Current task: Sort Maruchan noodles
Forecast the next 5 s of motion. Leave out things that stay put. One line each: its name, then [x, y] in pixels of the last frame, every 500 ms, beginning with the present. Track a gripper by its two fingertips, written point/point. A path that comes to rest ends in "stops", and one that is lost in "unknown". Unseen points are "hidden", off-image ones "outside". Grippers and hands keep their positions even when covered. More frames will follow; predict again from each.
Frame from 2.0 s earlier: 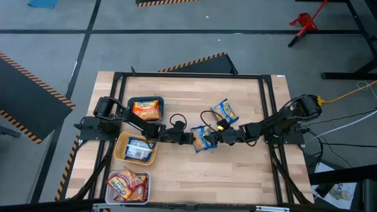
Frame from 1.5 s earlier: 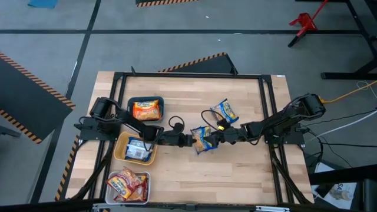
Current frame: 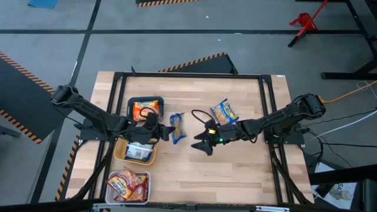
blue noodle packet: [177, 128] [167, 134] [155, 142] [142, 147] [129, 149] [129, 150] [134, 151] [138, 154] stops
yellow plastic bin: [135, 148] [135, 148] [135, 148] [136, 149] [136, 150] [135, 150] [134, 151] [134, 153] stops
robot's left gripper: [176, 128]/[176, 128] [165, 133]/[165, 133] [152, 140]/[152, 140] [138, 147]/[138, 147] [128, 152]/[128, 152] [125, 156]/[125, 156] [133, 149]/[133, 149] [140, 140]/[139, 142] [136, 150]/[135, 153] [140, 148]/[139, 150] [150, 133]/[150, 137]
robot's right gripper: [191, 146]/[194, 139] [193, 147]/[196, 139] [193, 146]/[197, 138] [193, 144]/[198, 137] [194, 143]/[199, 135] [194, 142]/[199, 134] [194, 142]/[199, 134] [194, 142]/[199, 134] [195, 143]/[199, 134] [197, 142]/[201, 134] [209, 125]/[217, 118]

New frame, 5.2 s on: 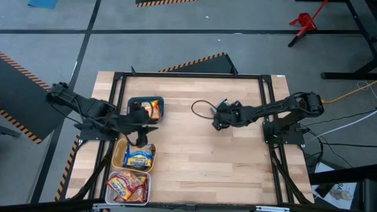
blue noodle packet: [224, 113] [225, 114] [216, 120] [209, 127] [205, 130] [203, 131] stops
robot's left gripper: [157, 124]/[158, 128] [165, 122]/[166, 126] [168, 128]/[168, 133] [178, 125]/[180, 129] [191, 129]/[192, 133] [192, 122]/[194, 126] [193, 124]/[195, 127] [194, 122]/[196, 126] [195, 123]/[199, 129] [194, 125]/[199, 131] [197, 131]/[202, 136]
robot's right gripper: [217, 117]/[225, 109] [223, 111]/[231, 104] [210, 118]/[216, 112] [207, 121]/[213, 114] [213, 129]/[220, 123] [206, 133]/[212, 127] [207, 136]/[212, 129] [207, 138]/[213, 131] [206, 141]/[213, 134] stops

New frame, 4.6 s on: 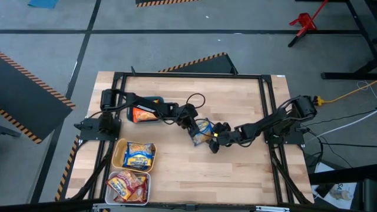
blue noodle packet: [201, 132] [200, 134] [200, 135] [200, 142] [196, 144] [168, 152] [137, 155] [133, 155] [134, 155] [136, 155] [140, 153]
robot's left gripper: [195, 126]/[200, 132] [197, 133]/[201, 137] [200, 136]/[202, 138] [199, 142]/[201, 144] [195, 144]/[196, 146] [166, 153]/[166, 156] [136, 153]/[134, 158] [130, 152]/[128, 157] [134, 153]/[131, 158] [135, 154]/[133, 158] [139, 151]/[138, 155]
robot's right gripper: [206, 141]/[212, 133] [205, 141]/[211, 133] [206, 143]/[211, 134] [212, 152]/[215, 143] [216, 163]/[218, 153] [219, 168]/[221, 158] [218, 166]/[220, 156] [217, 166]/[220, 156] [216, 164]/[220, 154] stops

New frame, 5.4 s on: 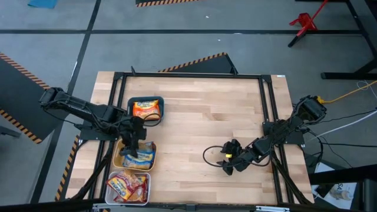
robot's left gripper: [139, 153]/[137, 158] [140, 149]/[139, 153] [141, 138]/[142, 143] [140, 142]/[141, 146] [147, 124]/[146, 130] [144, 107]/[141, 114] [133, 110]/[129, 117] [142, 114]/[140, 120] [148, 116]/[146, 122] stops
robot's right gripper: [217, 162]/[221, 152] [217, 162]/[220, 152] [216, 163]/[220, 153] [215, 162]/[219, 152] [211, 166]/[212, 155] [224, 144]/[218, 131] [249, 124]/[243, 110] [244, 128]/[238, 117] [239, 131]/[234, 120] [235, 135]/[232, 123] [233, 133]/[231, 121]

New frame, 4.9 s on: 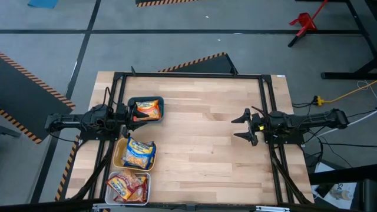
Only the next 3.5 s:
robot's right gripper: [233, 135]/[231, 123] [237, 128]/[235, 115] [246, 120]/[245, 107] [236, 126]/[236, 114] stops

